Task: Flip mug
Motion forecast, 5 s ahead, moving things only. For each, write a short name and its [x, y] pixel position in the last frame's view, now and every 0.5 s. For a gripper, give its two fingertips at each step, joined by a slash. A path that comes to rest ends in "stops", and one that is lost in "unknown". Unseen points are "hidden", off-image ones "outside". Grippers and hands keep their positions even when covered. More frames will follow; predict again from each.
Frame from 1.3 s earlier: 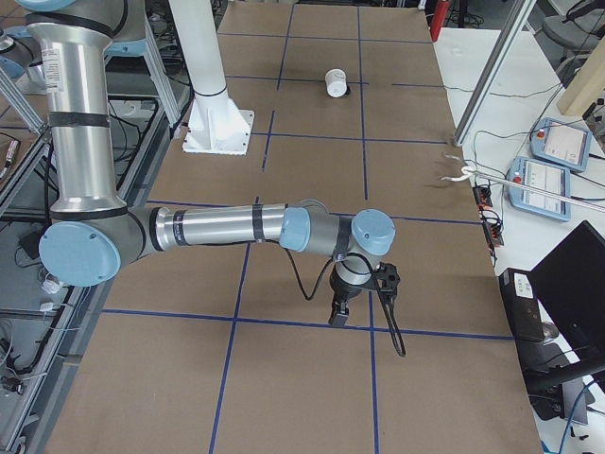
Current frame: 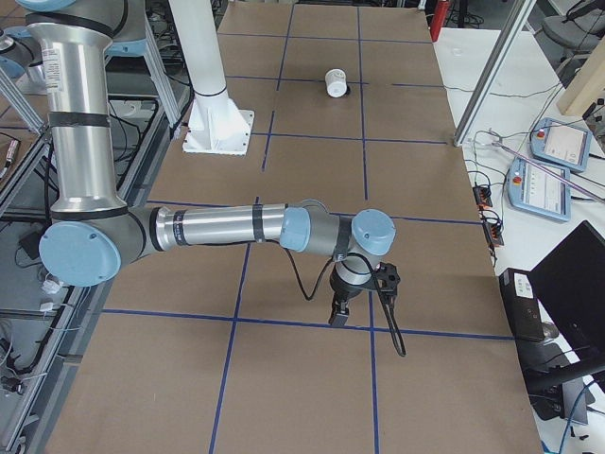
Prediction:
robot's left gripper: [363, 1]/[358, 7] [361, 25]/[358, 29] [352, 43]/[352, 42] [346, 52]/[349, 48] [341, 66]/[345, 59] [335, 78]/[339, 71] [335, 81]/[338, 75] [335, 80]/[336, 79] [328, 78]/[329, 77] [330, 75]/[330, 75] [340, 82]/[340, 82]

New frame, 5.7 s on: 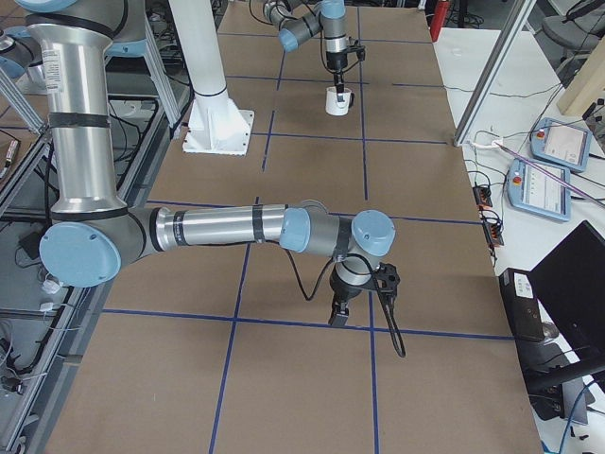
white mug with black handle: [338, 101] [334, 111] [329, 120] [326, 124] [322, 127] stops
robot's left gripper: [338, 104]/[338, 104] [334, 121]/[334, 122] [327, 126]/[327, 127] [320, 131]/[320, 133] [320, 128]/[318, 135] [327, 112]/[324, 126] [346, 82]/[341, 95] [368, 47]/[360, 60] [381, 17]/[372, 30] [369, 1]/[364, 9] outside

